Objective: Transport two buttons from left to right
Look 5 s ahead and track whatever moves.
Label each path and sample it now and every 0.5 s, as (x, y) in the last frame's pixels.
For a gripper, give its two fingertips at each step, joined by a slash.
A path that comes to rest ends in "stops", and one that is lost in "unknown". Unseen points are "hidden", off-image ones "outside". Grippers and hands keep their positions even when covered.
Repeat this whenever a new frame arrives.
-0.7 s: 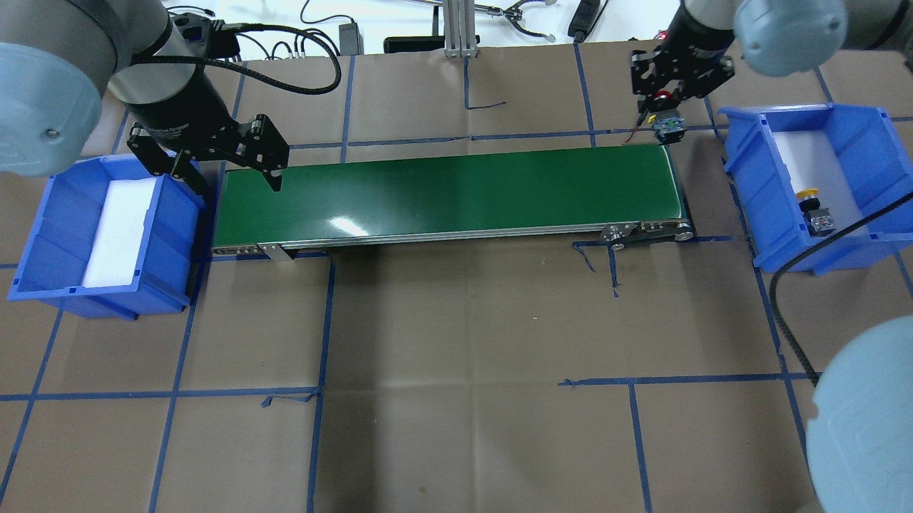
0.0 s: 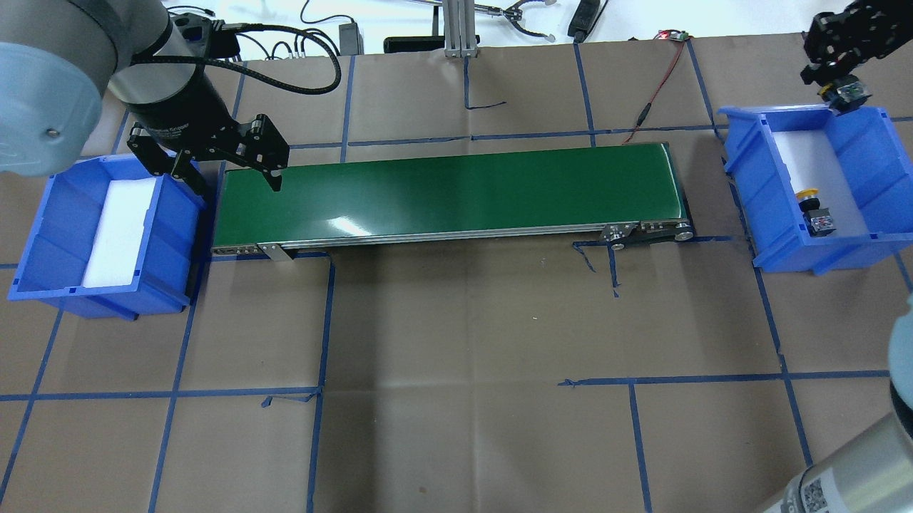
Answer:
red-capped push button: (843, 90) (866, 124) (848, 143) (819, 153) (810, 162) (807, 165) stops
robot's right gripper: (832, 84)/(857, 82) (854, 117)/(876, 118) (822, 128)/(843, 129) (794, 140)/(813, 141) (784, 153)/(803, 154) (782, 156)/(801, 157) (778, 151)/(812, 153) (784, 132)/(823, 132) (818, 68)/(878, 63) (787, 32)/(861, 19) (697, 64)/(778, 57)

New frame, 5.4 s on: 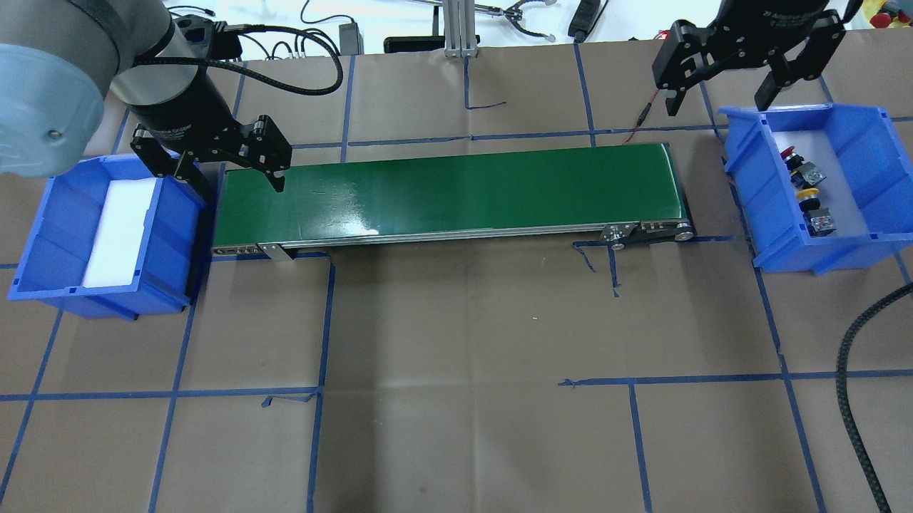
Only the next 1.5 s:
robot's right gripper: (674, 106)/(757, 101) (669, 160)/(753, 157) (649, 168)/(731, 167) (645, 170)/(726, 170)

